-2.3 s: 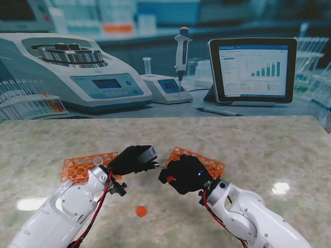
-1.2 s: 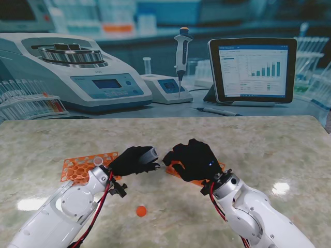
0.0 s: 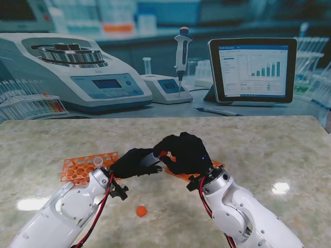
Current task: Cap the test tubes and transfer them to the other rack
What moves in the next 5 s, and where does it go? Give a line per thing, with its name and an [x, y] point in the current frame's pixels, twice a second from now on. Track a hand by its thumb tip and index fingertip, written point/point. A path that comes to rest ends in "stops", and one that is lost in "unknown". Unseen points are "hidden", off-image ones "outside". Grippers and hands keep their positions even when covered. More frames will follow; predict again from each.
right black-gloved robot hand: [162, 158]/[156, 154] [161, 159]/[155, 156] [162, 161]/[156, 157] [162, 161]/[155, 158] [161, 162]/[155, 158] [160, 163]/[154, 160] [159, 164]/[153, 160] [159, 164]/[153, 161] [159, 165]/[153, 160] [157, 166]/[152, 159] [157, 167]/[153, 159]

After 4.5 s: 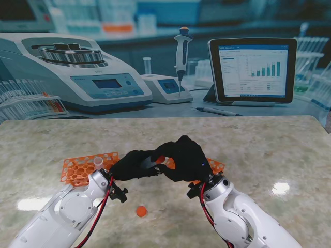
right black-gloved robot hand: [157, 166]/[152, 159] [157, 167]/[153, 159] [157, 168]/[153, 158] [159, 167]/[154, 152] [162, 165]/[157, 146] [163, 163]/[160, 143] [163, 163]/[160, 144] [162, 164]/[159, 145] [161, 164]/[158, 146] stops

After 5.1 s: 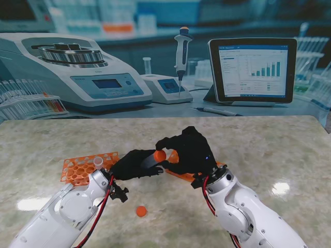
right black-gloved robot hand: [160, 163]/[158, 148] [158, 163]/[157, 148] [157, 164]/[159, 148] [155, 164]/[161, 149] [153, 163]/[164, 151] [154, 163]/[165, 151] [156, 163]/[164, 150] [157, 163]/[162, 148] stops

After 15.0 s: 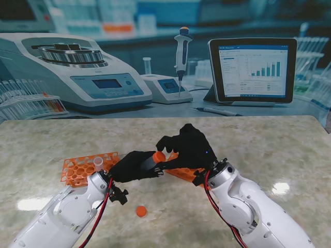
robot's right hand: [161, 158] [160, 159] [158, 159] [158, 157] [157, 154] [159, 150] [161, 155] [161, 156] [162, 159] stops

